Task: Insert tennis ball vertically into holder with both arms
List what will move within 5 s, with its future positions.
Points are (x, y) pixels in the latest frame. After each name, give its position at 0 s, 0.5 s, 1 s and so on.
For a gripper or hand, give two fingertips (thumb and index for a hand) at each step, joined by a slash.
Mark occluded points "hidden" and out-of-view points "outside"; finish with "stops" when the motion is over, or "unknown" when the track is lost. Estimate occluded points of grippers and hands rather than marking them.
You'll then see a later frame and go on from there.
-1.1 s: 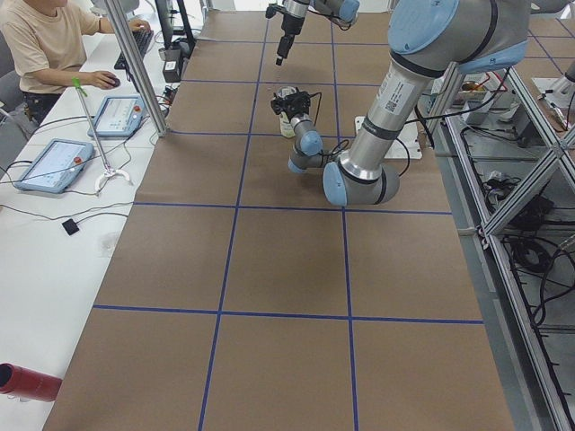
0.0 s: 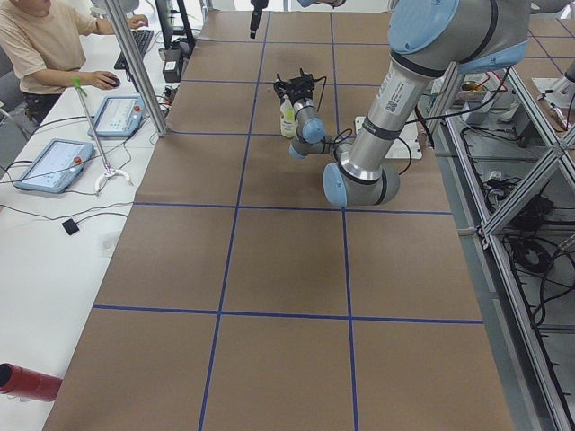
hand on the left: (111, 75)/(119, 80) (111, 75)/(119, 80) (109, 73)/(117, 78) (103, 66)/(110, 70) (96, 59)/(103, 62) (85, 57)/(92, 60) (56, 79)/(62, 83) (59, 89)/(64, 93) (58, 87)/(61, 90) (49, 62)/(49, 63) (40, 37)/(37, 36)
hand on the right: (140, 25)/(148, 23) (79, 19)/(80, 15) (42, 17)/(38, 12) (58, 26)/(58, 22) (74, 36)/(79, 33) (89, 44)/(98, 42) (97, 48)/(105, 46) (97, 48)/(105, 46) (96, 51)/(104, 49) (93, 60)/(101, 59) (90, 68)/(98, 69)
robot's left gripper: (279, 75)/(300, 70) (281, 58)/(302, 53) (265, 47)/(287, 39) (228, 64)/(251, 55) (198, 99)/(221, 84) (194, 162)/(214, 141) (181, 212)/(200, 188) (173, 251)/(189, 224) (178, 276)/(194, 247) (187, 291)/(203, 262) (198, 297)/(208, 267)
robot's right gripper: (254, 39)/(258, 29) (249, 30)/(250, 20) (255, 20)/(254, 11) (265, 13)/(264, 4) (268, 13)/(266, 4) (270, 12)/(269, 4) (271, 12)/(270, 4) (273, 10)/(273, 1) (278, 10)/(278, 2) stops

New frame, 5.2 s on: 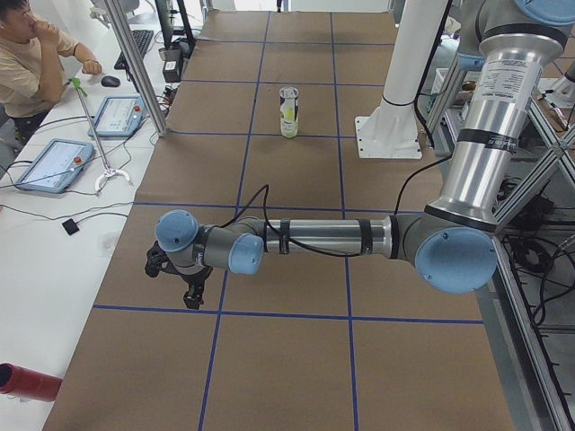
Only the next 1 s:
hand on the left: (35, 25)/(31, 22) (38, 27)/(34, 24) (56, 29)/(61, 31)
robot's left gripper: (200, 301)/(210, 271) (199, 315)/(212, 282) (215, 327)/(225, 293)

